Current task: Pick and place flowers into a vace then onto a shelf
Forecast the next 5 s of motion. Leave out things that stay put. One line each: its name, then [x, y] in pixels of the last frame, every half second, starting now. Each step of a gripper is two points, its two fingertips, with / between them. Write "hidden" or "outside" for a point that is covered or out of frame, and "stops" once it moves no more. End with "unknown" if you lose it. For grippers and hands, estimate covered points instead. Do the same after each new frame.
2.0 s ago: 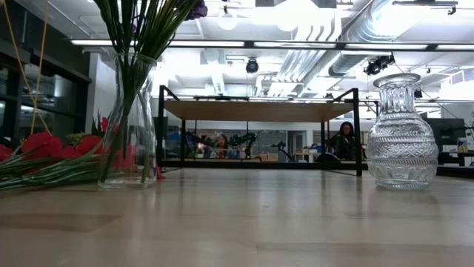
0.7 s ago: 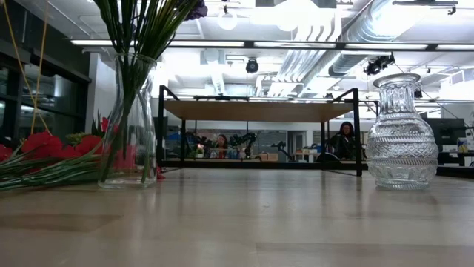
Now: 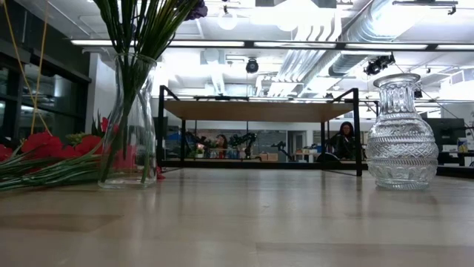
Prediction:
red flower with long stem and broad leaves: hidden hidden hidden hidden [420, 25] [413, 22] [410, 16] [413, 14] [408, 21] [399, 28] [397, 31]

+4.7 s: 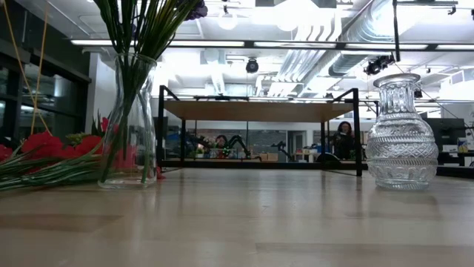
red flower with long stem and broad leaves: [396, 30] [397, 32] [396, 36] [397, 41] [393, 47] [399, 49] [402, 54] [400, 59] [401, 58] [405, 52] [410, 50]
robot's right gripper: outside outside outside outside outside outside outside outside outside outside outside/[403, 5]

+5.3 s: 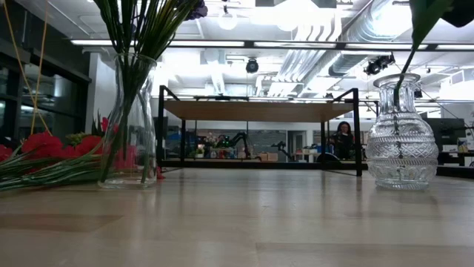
robot's right gripper: outside/[414, 6] outside outside/[463, 1] outside/[456, 9] outside outside outside outside outside outside outside

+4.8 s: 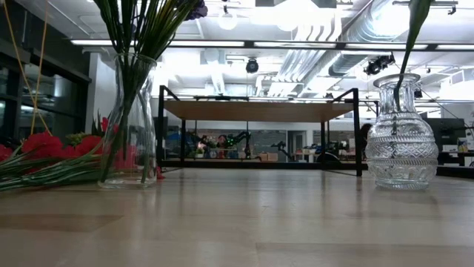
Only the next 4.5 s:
red blossom sprig: [41, 151] [41, 151] [41, 151] [53, 150] [70, 148] [58, 141] [38, 127] [17, 113] [16, 99] [9, 74]
red flower bunch: [93, 151] [93, 151] [93, 151] [104, 154] [119, 158] [111, 157] [93, 154] [75, 151] stops
green grassy stem bundle: [47, 171] [47, 171] [47, 171] [51, 172] [56, 175] [55, 174] [51, 173] [46, 172] stops

